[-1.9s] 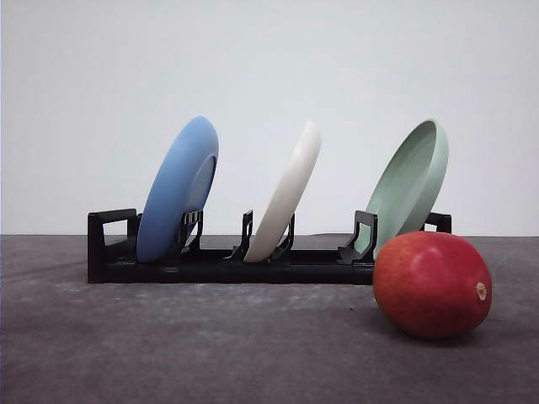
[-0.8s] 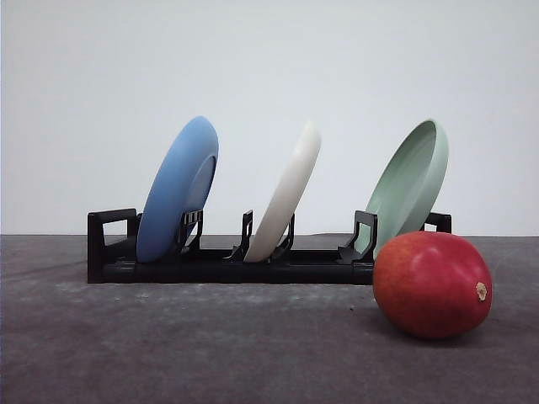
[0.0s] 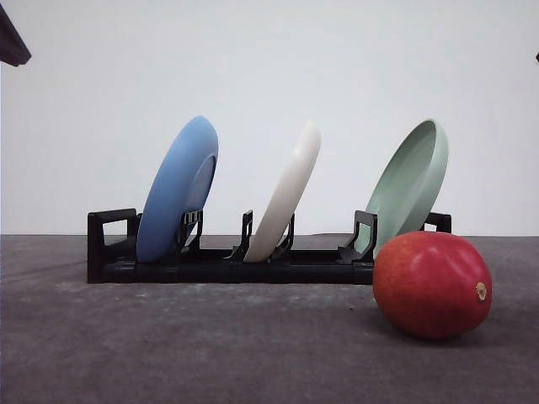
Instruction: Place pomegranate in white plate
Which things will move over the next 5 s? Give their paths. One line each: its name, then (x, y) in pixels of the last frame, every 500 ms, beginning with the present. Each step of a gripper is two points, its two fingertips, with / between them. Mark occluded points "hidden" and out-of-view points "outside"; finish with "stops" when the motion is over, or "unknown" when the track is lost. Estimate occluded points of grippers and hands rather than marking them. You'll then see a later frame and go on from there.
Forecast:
white plate: (284, 192) (284, 192) (284, 192) (284, 192) (284, 192) (283, 191) (281, 183) (276, 151) (256, 96) (208, 32) (143, 95)
left gripper: (0, 84)/(28, 60) (51, 35)/(97, 11) (168, 61)/(213, 44) (255, 113)/(302, 109) (283, 150)/(329, 152) (290, 164)/(324, 168) (290, 154)/(313, 159) (282, 110)/(305, 114) (259, 35)/(286, 40) outside (113, 98)/(139, 98)
right gripper: (537, 58)/(537, 93) (522, 54)/(537, 89) (520, 51)/(537, 87) stops

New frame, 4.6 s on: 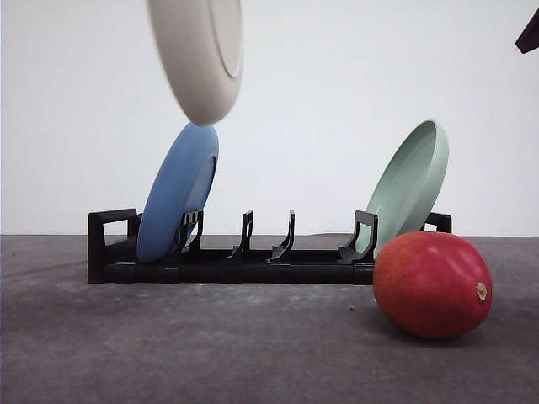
white plate: (194, 13) (125, 125) (179, 241) (210, 278) (218, 302) (220, 316) stops
red pomegranate: (432, 284) (432, 284) (432, 284) (432, 284) (432, 284) (432, 284) (432, 284) (432, 284) (432, 284) (432, 273) (431, 259)
left gripper: outside (113, 98)/(139, 98) (165, 244)/(182, 265) (201, 290)/(215, 316) (197, 299)/(209, 349) (175, 252)/(205, 284) (91, 145)/(147, 131) (5, 84)/(53, 62) (0, 80)/(44, 58) stops
right gripper: (519, 49)/(537, 85) (519, 49)/(537, 85) (519, 49)/(537, 85) (519, 49)/(537, 85) (519, 49)/(537, 85) (517, 46)/(537, 82) (514, 40)/(537, 78) (499, 48)/(537, 86) (440, 137)/(506, 170) (413, 181)/(492, 204) (398, 209)/(485, 222)

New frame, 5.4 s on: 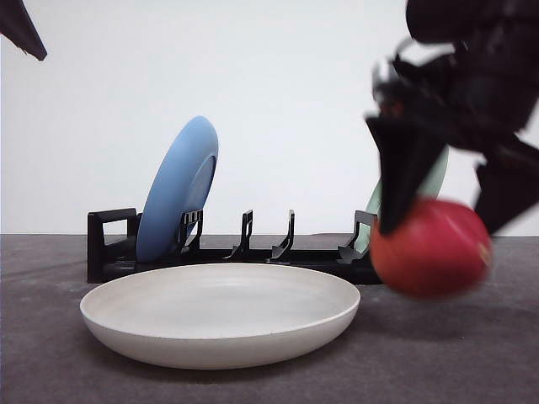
red pomegranate: (430, 248) (307, 226) (234, 266) (224, 278) (225, 277) (222, 276) stops
left gripper: (0, 80)/(44, 57) (0, 82)/(42, 60) (0, 84)/(41, 61) (0, 89)/(42, 66) (0, 96)/(42, 73) (0, 101)/(38, 79) (0, 110)/(23, 87) (0, 120)/(5, 96) outside outside outside
right gripper: (385, 231)/(480, 237) (265, 210)/(357, 219) (191, 254)/(282, 254) (171, 218)/(261, 229) (227, 167)/(314, 193) (389, 162)/(472, 188) (477, 166)/(537, 192) (506, 170)/(537, 197) (496, 154)/(537, 181) (492, 145)/(537, 173) (491, 144)/(537, 172)

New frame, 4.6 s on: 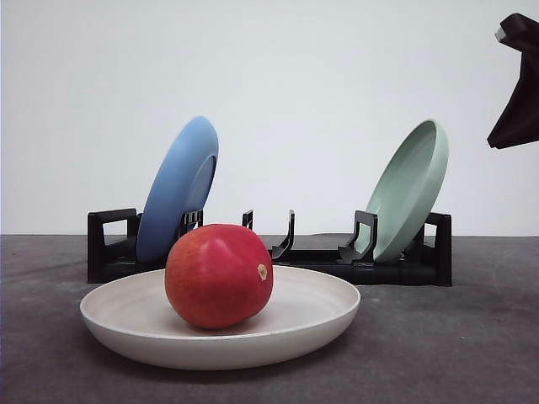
right gripper: (491, 144)/(537, 172) (491, 144)/(537, 172) (491, 144)/(537, 172) (491, 144)/(537, 172) (527, 131)/(537, 160) outside outside outside outside outside outside

